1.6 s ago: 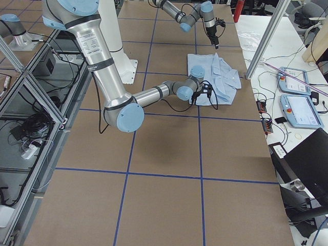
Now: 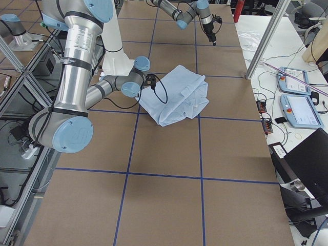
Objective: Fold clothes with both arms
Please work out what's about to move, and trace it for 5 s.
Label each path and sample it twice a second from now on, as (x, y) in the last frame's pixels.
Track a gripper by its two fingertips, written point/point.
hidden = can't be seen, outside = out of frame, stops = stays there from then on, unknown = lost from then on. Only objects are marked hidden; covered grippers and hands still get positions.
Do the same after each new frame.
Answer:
light blue shirt: (176, 95) (169, 96) (163, 96) (161, 96) (161, 96) (161, 96) (161, 96) (162, 96) (162, 96) (163, 96) (173, 88)
robot's left gripper: (211, 42)/(214, 46) (210, 41)/(213, 45) (205, 46)/(208, 50) (188, 53)/(190, 57) (173, 60)/(176, 65) (169, 63)/(173, 68) (171, 64)/(174, 70) (172, 67)/(175, 71) (173, 69)/(174, 71) (176, 69)/(176, 69) (190, 61)/(190, 61)
robot's right gripper: (134, 94)/(134, 94) (120, 90)/(120, 90) (133, 82)/(134, 91) (150, 84)/(152, 98) (161, 93)/(162, 107) (163, 95)/(165, 108) stops

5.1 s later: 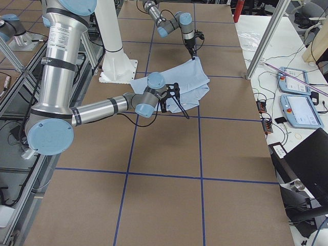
light blue shirt: (175, 87) (183, 84) (190, 81) stops
robot's left gripper: (193, 60)/(193, 60) (211, 61)/(211, 61) (221, 61)/(221, 61) (221, 60)/(223, 62) (213, 53)/(216, 57) (203, 44)/(204, 48) (198, 41)/(199, 45) (197, 42)/(198, 46) (195, 44)/(196, 48) (193, 47)/(194, 51) (193, 48)/(194, 52)
robot's right gripper: (163, 96)/(165, 109) (163, 96)/(165, 110) (163, 96)/(165, 110) (169, 93)/(170, 106) (175, 85)/(176, 97) (171, 80)/(173, 90) (163, 75)/(166, 82) (159, 79)/(162, 86) (158, 82)/(161, 88) (161, 86)/(164, 92) (165, 96)/(168, 102)

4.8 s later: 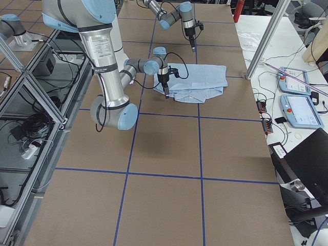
robot's left gripper: (193, 48)/(194, 52) (193, 48)/(194, 52) (187, 52)/(188, 55) (169, 58)/(171, 61) (157, 61)/(159, 65) (156, 62)/(158, 66) (156, 63)/(158, 67) (156, 64)/(158, 67) (157, 65)/(157, 66) (160, 64)/(160, 64) (160, 64)/(160, 64)
robot's right gripper: (164, 91)/(167, 98) (166, 97)/(169, 105) (168, 88)/(170, 96) (162, 78)/(162, 87) (159, 75)/(159, 85) (159, 75)/(159, 85) (159, 75)/(159, 85) (159, 75)/(159, 85) (159, 75)/(159, 85) (158, 74)/(157, 84) (159, 74)/(154, 83)

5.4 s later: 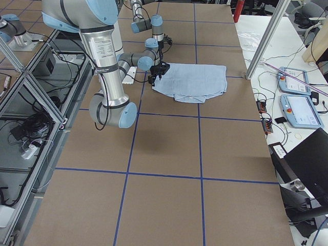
light blue shirt: (190, 82) (190, 82) (190, 82) (190, 82) (190, 82) (190, 81) (189, 80) (187, 79) (179, 78) (170, 76) (173, 77)
robot's left gripper: (160, 64)/(160, 64) (160, 64)/(160, 64) (160, 64)/(160, 64) (160, 64)/(160, 64) (160, 64)/(160, 64) (160, 64)/(160, 64) (160, 60)/(160, 60) (155, 56)/(155, 56) (145, 45)/(145, 45) (143, 42)/(143, 42) (157, 46)/(157, 46)
robot's right gripper: (160, 79)/(154, 86) (158, 83)/(151, 90) (156, 84)/(149, 91) (156, 85)/(150, 90) (155, 87)/(153, 89) (156, 84)/(155, 85) (156, 79)/(156, 79) (151, 71)/(151, 71) (140, 62)/(140, 62) (141, 61)/(141, 61) (156, 68)/(156, 68)

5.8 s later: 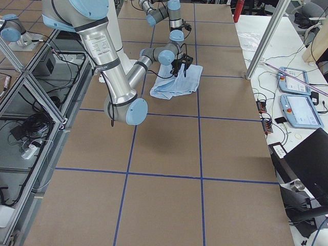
robot's left gripper: (178, 53)/(178, 54) (186, 54)/(186, 54) (190, 55)/(190, 55) (193, 60)/(193, 60) (196, 62)/(196, 62) (202, 55)/(205, 57) (205, 44)/(208, 47) (205, 23)/(205, 28) (201, 4)/(199, 10) outside/(190, 3) outside/(190, 2)
robot's right gripper: (176, 76)/(176, 76) (186, 79)/(186, 79) (193, 81)/(193, 82) (195, 82)/(195, 82) (195, 82)/(195, 83) (198, 78)/(195, 85) (199, 74)/(197, 83) (204, 89)/(206, 99) (204, 117)/(209, 129) (194, 140)/(200, 156) (188, 150)/(192, 167)

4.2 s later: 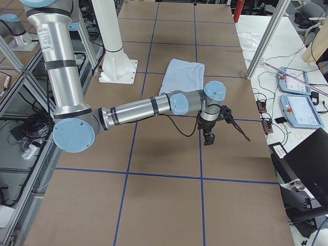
robot's left gripper: outside/(195, 6) outside/(190, 3) outside/(189, 0) outside/(186, 0) stops
robot's right gripper: (200, 130)/(206, 144) (189, 147)/(194, 164) (189, 149)/(192, 167) (191, 147)/(193, 165) (190, 150)/(191, 168) (185, 156)/(185, 174) stops

